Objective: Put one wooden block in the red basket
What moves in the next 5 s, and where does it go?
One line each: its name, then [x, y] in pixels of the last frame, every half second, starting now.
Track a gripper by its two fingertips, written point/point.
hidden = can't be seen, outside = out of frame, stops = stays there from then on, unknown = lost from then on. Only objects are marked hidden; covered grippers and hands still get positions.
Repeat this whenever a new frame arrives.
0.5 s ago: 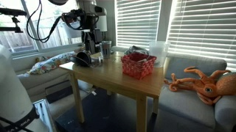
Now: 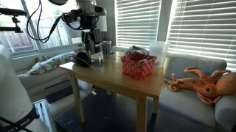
small wooden block: [101, 60] [101, 60] [101, 60] [101, 60] [101, 60] [101, 60] [101, 59] [101, 57] [111, 48] [120, 39] [132, 46]
gripper: [97, 52]/[89, 51] [100, 51]/[90, 50] [108, 51]/[95, 52] [108, 55]/[94, 56] [107, 57]/[98, 58] [106, 59]/[99, 60] [104, 61]/[101, 61] [100, 59]/[97, 58] [103, 45]/[100, 45] [117, 38]/[114, 38] [131, 47]/[128, 48]

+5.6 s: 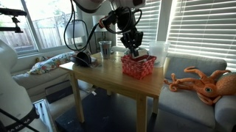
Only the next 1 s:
gripper: [137, 56]/[134, 56] [138, 57]/[134, 57] [124, 41]/[115, 42]

